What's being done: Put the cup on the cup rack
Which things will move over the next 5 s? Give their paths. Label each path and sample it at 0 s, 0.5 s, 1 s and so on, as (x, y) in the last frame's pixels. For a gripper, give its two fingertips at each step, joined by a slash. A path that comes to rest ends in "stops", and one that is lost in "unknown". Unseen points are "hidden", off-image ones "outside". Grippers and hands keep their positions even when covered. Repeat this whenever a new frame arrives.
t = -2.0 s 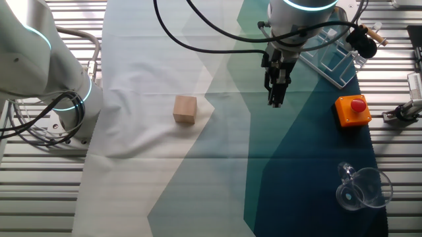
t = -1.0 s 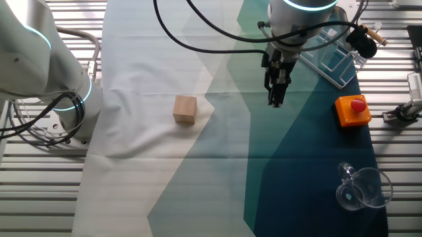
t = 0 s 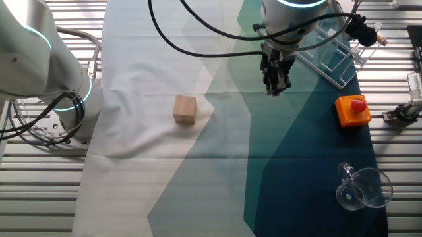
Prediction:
gripper: (267, 80)/(271, 95) (269, 88)/(269, 88) (269, 88)/(269, 88) (273, 91)/(273, 91) (285, 104)/(285, 104) (297, 103)/(297, 103) stops

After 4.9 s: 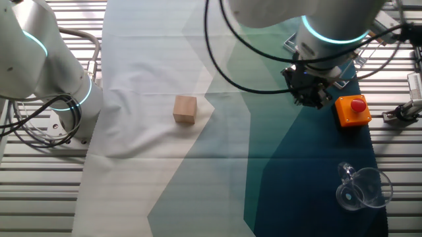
gripper: (298, 102)/(298, 102) (297, 103)/(297, 103) (300, 109)/(300, 109) (310, 125)/(310, 125) (312, 132)/(312, 132) (311, 141)/(311, 141) (312, 147)/(312, 147) stops

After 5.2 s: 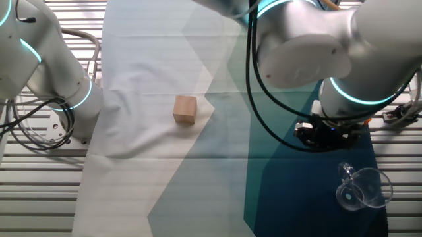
gripper: (313, 150)/(313, 150) (316, 150)/(316, 150) (330, 151)/(330, 151) (339, 151)/(339, 151) (347, 151)/(347, 151) (348, 152)/(348, 152) (347, 153)/(347, 153) (348, 154)/(348, 154) (345, 154)/(352, 153) (344, 156)/(351, 155) (343, 158)/(352, 156)

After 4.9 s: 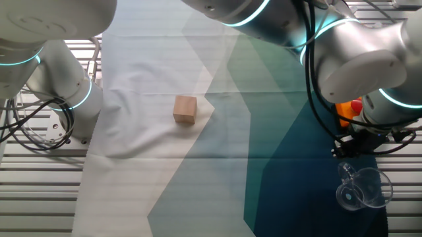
clear plastic cup with handle: (363, 188) (363, 188) (363, 188) (363, 188) (363, 188) (363, 188) (362, 189) (360, 190) (356, 180) (353, 170) (350, 164)
gripper: (344, 158)/(352, 156) (340, 159)/(355, 156) (339, 162)/(353, 159) (337, 164)/(352, 161) (337, 167)/(352, 165) (337, 168)/(347, 167) (339, 169)/(346, 167) (339, 167)/(346, 166) (340, 161)/(346, 160) (337, 147)/(344, 147) (332, 135)/(338, 135)

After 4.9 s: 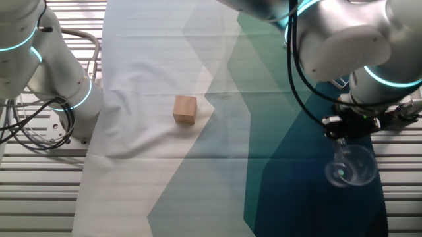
clear plastic cup with handle: (351, 165) (348, 160) (346, 158) (346, 157) (346, 154) (344, 153) (339, 153) (336, 153) (332, 154) (320, 169) (303, 164)
gripper: (333, 137)/(339, 137) (331, 132)/(337, 132) (332, 131)/(338, 131) (335, 128)/(341, 128) (338, 123)/(345, 123) (339, 120)/(345, 121) (339, 119)/(346, 120) (339, 119)/(346, 121) (339, 119)/(346, 120) (339, 119)/(346, 120) (335, 118)/(351, 121)

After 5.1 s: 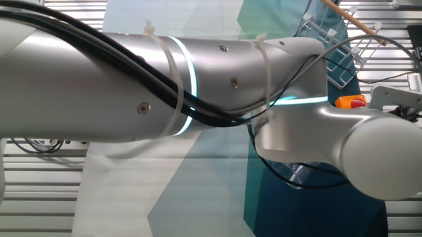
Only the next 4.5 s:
gripper: (335, 118)/(351, 121) (335, 117)/(351, 121) (335, 118)/(350, 123) (333, 122)/(349, 128) (333, 125)/(348, 131) (331, 127)/(345, 134) (325, 131)/(339, 138) (324, 132)/(341, 142) (315, 131)/(342, 147) (314, 131)/(341, 148)

